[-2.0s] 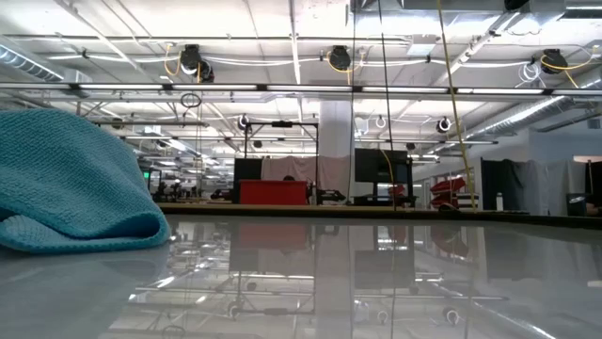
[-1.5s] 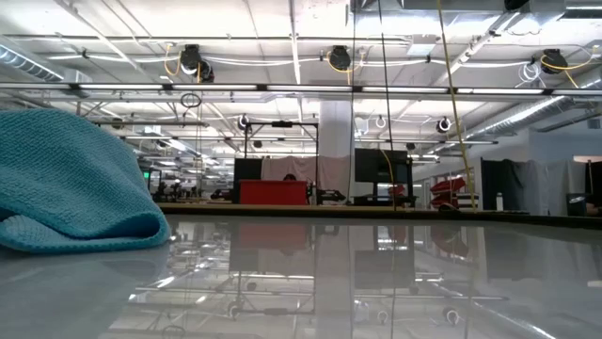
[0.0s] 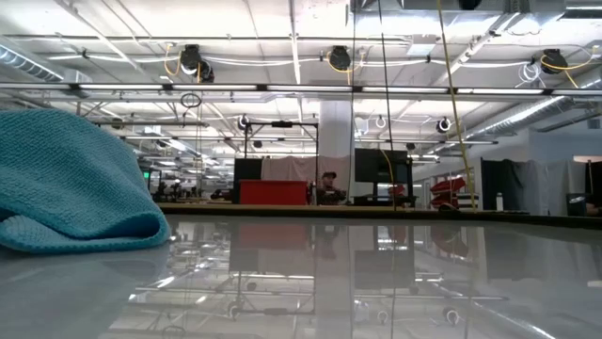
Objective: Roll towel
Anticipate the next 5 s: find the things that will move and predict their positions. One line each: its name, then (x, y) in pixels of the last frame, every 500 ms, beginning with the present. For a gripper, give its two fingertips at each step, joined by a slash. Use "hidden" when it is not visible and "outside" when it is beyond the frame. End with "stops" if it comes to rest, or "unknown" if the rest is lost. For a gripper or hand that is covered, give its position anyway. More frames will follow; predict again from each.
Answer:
blue towel: (66, 184) (66, 184) (66, 184) (66, 184) (65, 184) (64, 184) (95, 179) (190, 167) (304, 154) (346, 151) (342, 148)
robot's left gripper: outside outside outside outside outside outside outside outside outside (281, 23)/(276, 21) (316, 69)/(320, 69)
robot's right gripper: outside (349, 1)/(349, 1) (314, 7)/(312, 12) (199, 45)/(197, 74) (138, 214)/(156, 202) (144, 240)/(152, 234) (217, 205)/(217, 205) (300, 43)/(300, 43) outside (355, 17)/(355, 17) (350, 25)/(350, 25)

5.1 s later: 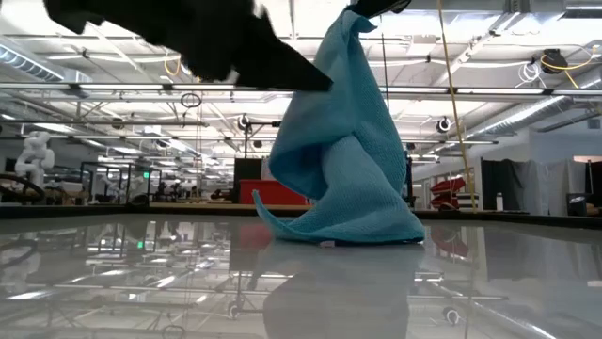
blue towel: (340, 147) (338, 144) (337, 143) (334, 143) (327, 141) (319, 146) (308, 158) (296, 171) (291, 179) (289, 187) (287, 193)
robot's left gripper: (327, 82)/(335, 86) (324, 106)/(330, 114) (322, 77)/(322, 77) (321, 73)/(338, 75) (310, 96)/(317, 102) (306, 107)/(306, 107) (275, 22)/(275, 22) (225, 65)/(225, 65) (211, 121)/(211, 121) (221, 125)/(221, 125) (220, 125)/(220, 125)
robot's right gripper: (348, 24)/(348, 24) (347, 20)/(347, 20) (354, 24)/(354, 24) (348, 18)/(348, 18) (355, 7)/(355, 7) (365, 10)/(365, 10) (423, 45)/(423, 45) (454, 40)/(437, 52) (460, 24)/(423, 68) (396, 223)/(374, 221) (343, 243)/(333, 236)

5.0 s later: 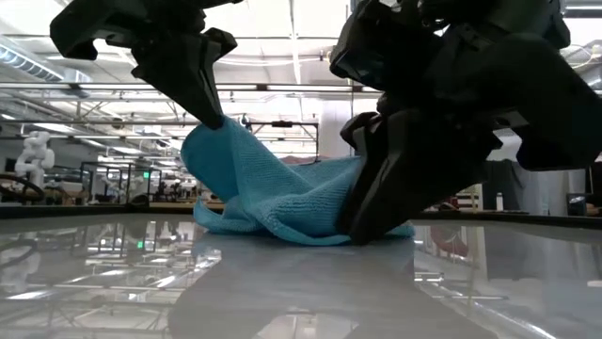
blue towel: (287, 193) (287, 194) (291, 191) (307, 205) (310, 208) (310, 205) (310, 201) (310, 197) (303, 105) (301, 42) (325, 155)
robot's left gripper: (220, 125)/(220, 125) (220, 123)/(220, 123) (213, 127)/(212, 128) (205, 160)/(186, 164) (186, 188)/(167, 199) (204, 216)/(189, 229) (200, 213)/(200, 214) (200, 155)/(199, 155) outside outside (224, 39)/(223, 39)
robot's right gripper: (343, 243)/(333, 236) (338, 267)/(332, 262) (381, 242)/(381, 242) (425, 240)/(425, 240) (422, 239)/(422, 239) (420, 237)/(420, 237) (424, 238)/(424, 238) (430, 221)/(430, 221) outside outside (438, 17)/(438, 17)

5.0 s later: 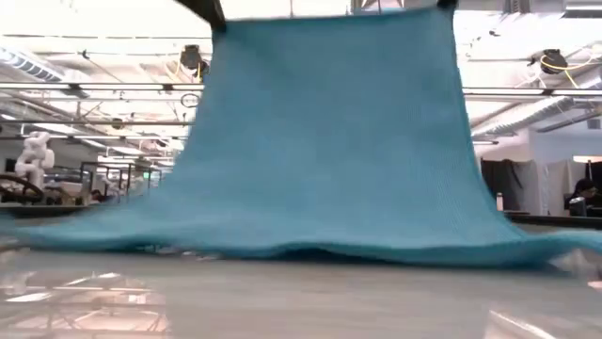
blue towel: (325, 155) (326, 186) (325, 196) (325, 203) (311, 216) (306, 221) (304, 226) (303, 228) (303, 228) (310, 230) (335, 229)
robot's left gripper: (224, 39)/(223, 39) (216, 122)/(216, 123) (194, 149)/(193, 150) (180, 166)/(178, 166) (159, 187)/(158, 188) (153, 189)/(151, 190) (139, 207)/(126, 212) (131, 197)/(99, 209) (241, 174)/(226, 183) (256, 222)/(243, 234) (282, 194)/(270, 208)
robot's right gripper: (438, 17)/(438, 17) (445, 134)/(445, 134) (446, 159)/(446, 159) (460, 172)/(460, 172) (495, 246)/(495, 246) (525, 232)/(489, 235) (519, 203)/(475, 207) (487, 191)/(462, 188) (417, 185)/(410, 179) (437, 228)/(427, 226) (439, 187)/(416, 204)

